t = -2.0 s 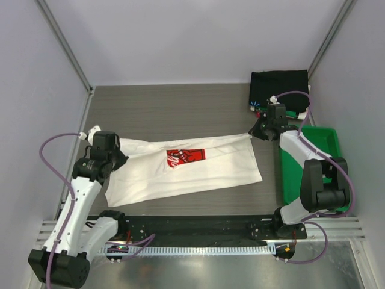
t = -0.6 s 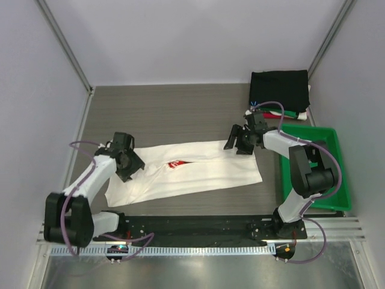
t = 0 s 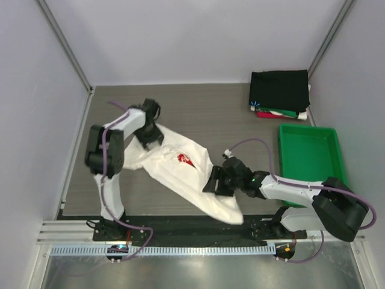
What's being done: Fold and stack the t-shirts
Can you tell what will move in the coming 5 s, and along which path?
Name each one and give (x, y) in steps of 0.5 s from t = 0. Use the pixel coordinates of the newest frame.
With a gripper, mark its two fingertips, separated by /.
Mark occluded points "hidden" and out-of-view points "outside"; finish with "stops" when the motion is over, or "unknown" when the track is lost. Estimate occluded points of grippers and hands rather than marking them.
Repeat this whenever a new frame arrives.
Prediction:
white t-shirt with red print: (182, 168) (184, 161) (184, 161) (184, 161) (183, 149) (183, 146) (183, 146) (183, 146) (183, 146) (184, 146) (185, 133)
robot's left gripper: (151, 150)/(161, 144) (180, 108)/(196, 104) (145, 156)/(161, 151) (145, 189)/(158, 182) (155, 189)/(166, 182) (149, 195)/(162, 187) (149, 198)/(159, 190) (150, 199)/(159, 192) (154, 200)/(158, 197) (161, 201)/(161, 201) (162, 165)/(162, 165)
robot's right gripper: (203, 191)/(214, 193) (183, 180)/(197, 181) (187, 144)/(201, 146) (184, 138)/(197, 140) (180, 124)/(192, 125) (187, 124)/(201, 124) (208, 181)/(222, 181) (202, 199)/(212, 200) (202, 200)/(207, 201) (208, 200)/(209, 200) (215, 162)/(215, 162)

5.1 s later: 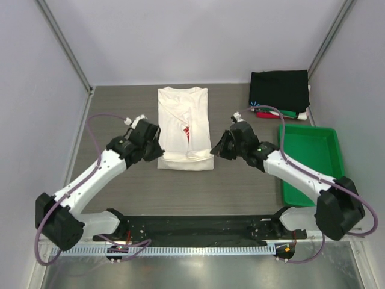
white t-shirt with red print: (185, 129) (184, 125) (184, 124) (184, 124) (184, 124) (184, 124) (185, 126) (186, 135) (186, 150) (186, 146) (186, 142)
robot's left gripper: (161, 153)/(161, 153) (159, 130)/(159, 130) (160, 113)/(163, 111) (144, 138)/(153, 131) (149, 168)/(158, 161) (154, 163)/(162, 157) (160, 159)/(161, 159) (167, 165)/(167, 165) (157, 174)/(157, 174) (156, 144)/(156, 144) (157, 124)/(157, 124)
robot's right gripper: (213, 152)/(213, 152) (209, 126)/(210, 126) (203, 110)/(212, 113) (210, 124)/(221, 128) (207, 160)/(217, 164) (206, 155)/(212, 157) (208, 156)/(209, 157) (216, 168)/(217, 168) (220, 173)/(220, 173) (219, 146)/(219, 146) (216, 129)/(216, 129)

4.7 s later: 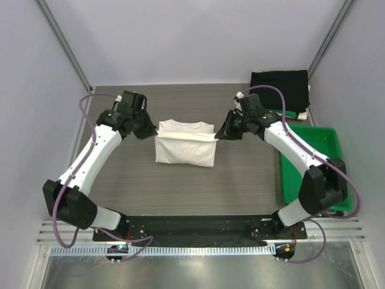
white t-shirt with red print: (185, 143) (186, 141) (184, 136) (182, 131) (178, 135) (175, 135) (174, 130) (177, 128) stops
robot's left gripper: (156, 133)/(156, 133) (160, 119)/(160, 119) (160, 116)/(160, 116) (154, 111)/(154, 111) (145, 145)/(145, 145) (140, 123)/(140, 123) (142, 115)/(142, 115) (144, 106)/(151, 101) (139, 119)/(147, 112) (147, 131)/(156, 126) (153, 132)/(160, 129)
robot's right gripper: (217, 137)/(217, 137) (216, 127)/(216, 127) (212, 119)/(213, 120) (209, 112)/(209, 112) (209, 149)/(209, 149) (204, 125)/(204, 125) (202, 114)/(202, 114) (198, 106)/(204, 108) (191, 108)/(204, 110) (210, 124)/(228, 122) (205, 160)/(218, 165)

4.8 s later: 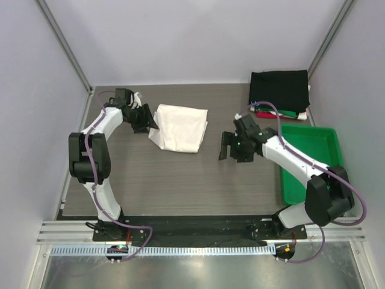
white t-shirt with red print: (179, 128) (179, 128) (173, 131) (167, 135) (168, 136) (168, 139) (165, 142) (165, 142) (167, 142) (187, 135) (227, 112)
robot's left gripper: (150, 131)/(158, 127) (157, 134)/(163, 131) (148, 145)/(148, 145) (126, 156)/(132, 153) (149, 140)/(154, 138) (146, 158)/(149, 156) (129, 147)/(142, 144) (113, 160)/(127, 156) (108, 162)/(123, 157) stops
robot's right gripper: (219, 159)/(236, 161) (199, 152)/(209, 157) (198, 153)/(208, 159) (198, 149)/(206, 154) (179, 137)/(184, 141) (191, 159)/(198, 163) (197, 145)/(210, 152) (187, 131)/(199, 137) (184, 138)/(185, 139) (205, 127)/(206, 127) (236, 103)/(236, 103)

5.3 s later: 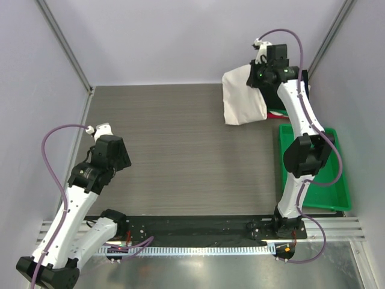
white t-shirt with red print: (244, 96) (257, 82) (262, 81) (272, 88) (280, 87) (291, 89) (294, 92) (294, 92) (294, 92) (294, 91) (291, 90)
robot's right gripper: (249, 83)/(249, 83) (266, 68)/(267, 68) (273, 64)/(273, 64) (291, 72)/(292, 72) (305, 71)/(306, 71) (308, 73)/(317, 76) (315, 72)/(333, 81) (256, 61)/(277, 62) (266, 68)/(284, 68) (273, 75)/(275, 75) (267, 75)/(267, 75)

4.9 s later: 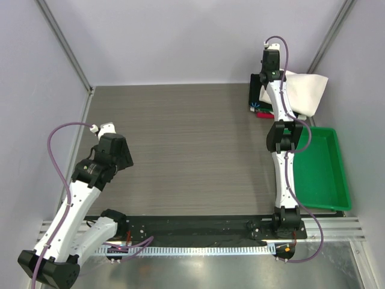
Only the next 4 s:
white t-shirt with red print: (293, 91) (284, 87) stops
robot's left gripper: (114, 162)/(127, 158) (114, 162)/(127, 158) (114, 162)/(127, 158) (113, 162)/(126, 157) (112, 161)/(126, 157) (111, 161)/(126, 157) (114, 162)/(134, 158) (107, 152)/(124, 144) (118, 145)/(136, 142)
robot's right gripper: (271, 75)/(271, 75) (256, 75)/(256, 75) (247, 76)/(261, 74) (241, 57)/(261, 55) (251, 88)/(272, 87) (264, 134)/(287, 138) (261, 142)/(283, 149) (261, 142)/(282, 148) (258, 143)/(278, 151)

